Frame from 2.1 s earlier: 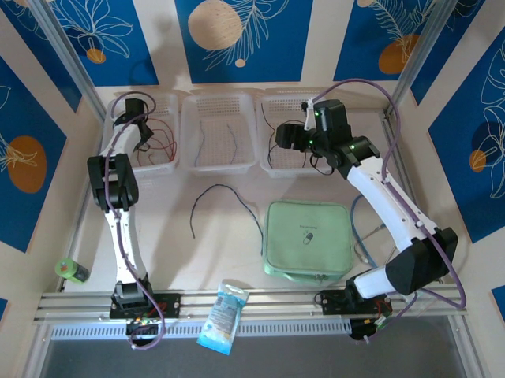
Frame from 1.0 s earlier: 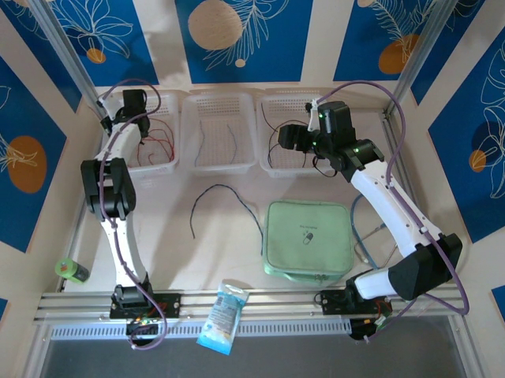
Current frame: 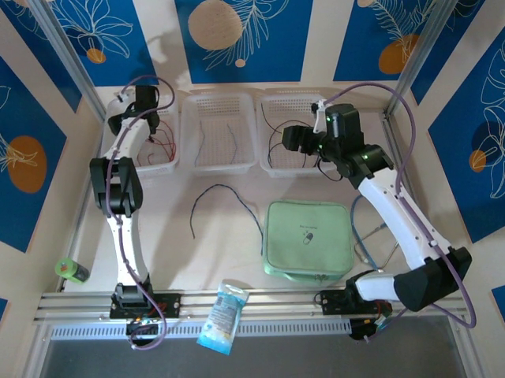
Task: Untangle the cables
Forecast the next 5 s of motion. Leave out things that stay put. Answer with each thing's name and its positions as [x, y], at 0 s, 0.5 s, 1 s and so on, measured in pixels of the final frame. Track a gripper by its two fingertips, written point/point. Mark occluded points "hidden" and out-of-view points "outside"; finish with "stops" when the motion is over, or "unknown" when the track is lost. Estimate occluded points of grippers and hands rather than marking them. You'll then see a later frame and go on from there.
robot's left gripper: [116, 126]/[141, 118] [143, 134]/[169, 128] [154, 152]/[176, 146] [155, 152]/[173, 145] [154, 153]/[174, 146] [153, 153]/[174, 146] [153, 155]/[174, 148] [148, 158]/[168, 150] [141, 143]/[166, 135] [164, 188]/[187, 185] [178, 229]/[191, 226]
robot's right gripper: [288, 134]/[309, 135] [292, 140]/[313, 142] [291, 140]/[312, 141] [290, 140]/[311, 142] [289, 141]/[310, 142] [289, 141]/[310, 142] [289, 141]/[310, 142] [290, 140]/[311, 142] [290, 141]/[311, 142] [288, 150]/[308, 151] [291, 156]/[311, 158]

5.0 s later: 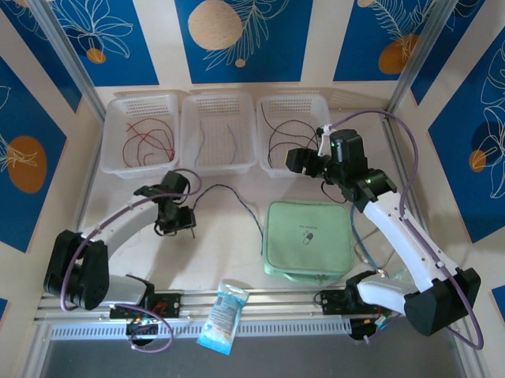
black cable: [226, 206] [227, 206] [228, 203] [230, 200] [234, 198] [239, 195] [242, 194] [242, 198] [242, 203] stops
light blue cable: [238, 206] [238, 205] [239, 204] [240, 204] [243, 203] [245, 203] [247, 203] [247, 207] [246, 212] stops
robot's left gripper: [177, 228]/[190, 225] [184, 233]/[194, 231] [188, 232]/[188, 232] [190, 203]/[190, 203] [198, 169]/[198, 169] [210, 170]/[210, 170] [209, 171]/[209, 171] [212, 175]/[212, 175] stops
robot's right gripper: [291, 156]/[311, 158] [291, 156]/[311, 159] [291, 156]/[311, 159] [286, 160]/[306, 161] [261, 173]/[276, 159] [243, 181]/[246, 156] [236, 170]/[236, 157] [233, 165]/[233, 157] [232, 163]/[232, 162] stops

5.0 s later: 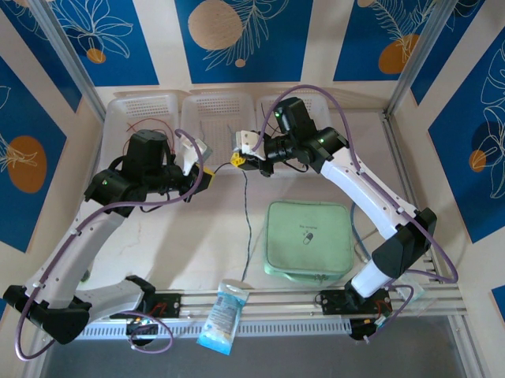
black cable: [242, 203] [242, 198] [242, 168] [241, 131] [236, 118] [229, 129] [225, 141] [225, 141] [225, 139] [238, 118] [253, 91]
light blue cable: [246, 213] [247, 206] [253, 171] [264, 129] [272, 121] [257, 135] [245, 146] [244, 146] [244, 144] [266, 124] [300, 100]
robot's left gripper: [213, 176]/[213, 176] [212, 175]/[212, 175] [206, 165]/[206, 165] [190, 145]/[190, 145] [179, 135]/[179, 135] [170, 134]/[170, 134] [177, 134]/[177, 134] [178, 136]/[179, 136] [179, 137]/[179, 137] [172, 113]/[172, 113] [168, 88]/[168, 88]
robot's right gripper: [234, 162]/[234, 161] [237, 157]/[237, 157] [255, 119]/[255, 118] [283, 94]/[283, 94] [317, 83]/[317, 83] [334, 83]/[334, 83] [261, 147]/[274, 126] [238, 143]/[248, 123] [243, 134]/[243, 133] [288, 91]/[288, 91] [325, 74]/[326, 74]

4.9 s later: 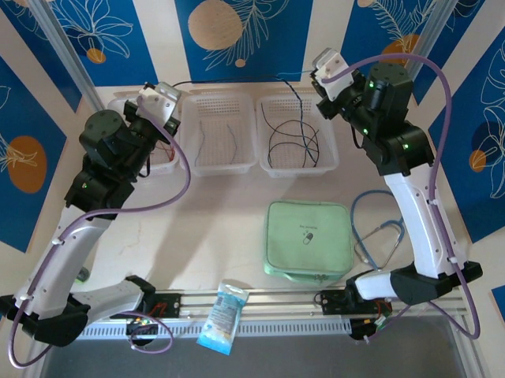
black cable: [255, 91] [245, 92] [222, 96] [156, 123] [121, 129] [173, 100] [241, 70] [308, 42] [307, 111] [298, 134] [295, 137]
light blue cable: [297, 100] [314, 100] [329, 102] [358, 109] [362, 112] [356, 111] [359, 113] [364, 115] [363, 119] [362, 120] [356, 122]
robot's left gripper: [170, 90]/[170, 90] [146, 84]/[146, 84] [118, 105]/[118, 105] [80, 122]/[80, 122] [85, 110]/[85, 110] [146, 74]/[146, 74] [225, 42]/[225, 42] outside [295, 76]/[295, 76] [294, 154]/[294, 154] [290, 128]/[308, 134]
robot's right gripper: [318, 74]/[319, 73] [346, 86]/[347, 86] [379, 96]/[379, 96] [393, 99]/[394, 99] [391, 100]/[391, 100] [384, 100]/[385, 100] [380, 107]/[381, 107] [389, 109]/[390, 109] [392, 112]/[392, 112] [391, 112]/[391, 112] [384, 116]/[384, 115]

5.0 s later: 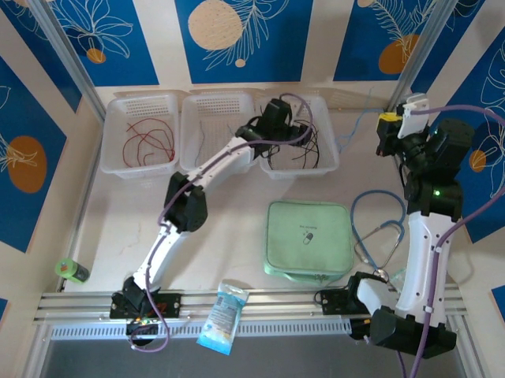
light blue cable: [356, 122] [309, 146] [298, 146] [297, 143] [304, 144] [311, 135] [315, 127] [313, 120] [266, 128] [227, 136] [219, 144]
robot's left gripper: [290, 127]/[308, 133] [282, 85]/[304, 94] [271, 117]/[294, 121] [280, 114]/[299, 114] [291, 115]/[296, 114] [293, 116]/[293, 116] [313, 165]/[313, 165] [252, 162]/[252, 162] [220, 121]/[220, 121] [203, 124]/[227, 122] [179, 118]/[204, 113]
robot's right gripper: [384, 116]/[384, 116] [327, 131]/[327, 131] [314, 125]/[314, 125] [316, 120]/[316, 120] [319, 117]/[319, 117] [335, 112]/[335, 111] [334, 104]/[334, 104] [347, 101]/[347, 101] [286, 115]/[286, 115] [235, 116]/[235, 116] [232, 136]/[232, 136]

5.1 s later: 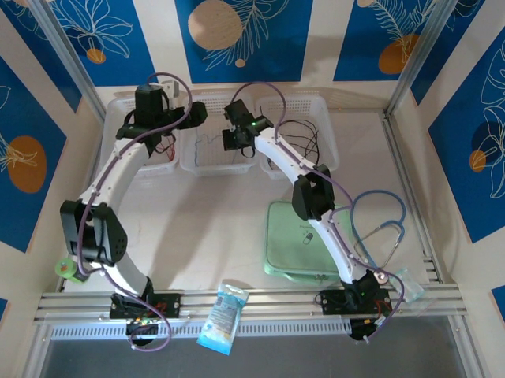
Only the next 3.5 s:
robot's left gripper: [178, 114]/[203, 110] [174, 111]/[199, 108] [166, 147]/[192, 149] [154, 170]/[183, 174] [149, 178]/[177, 180] [154, 191]/[181, 194] [151, 180]/[179, 182] [149, 181]/[176, 182]
robot's right gripper: [232, 142]/[232, 142] [224, 142]/[245, 137] [264, 129]/[291, 124] [329, 176]/[357, 177] [339, 179]/[366, 183] [336, 179]/[363, 181] [324, 178]/[350, 179] [320, 174]/[345, 173]

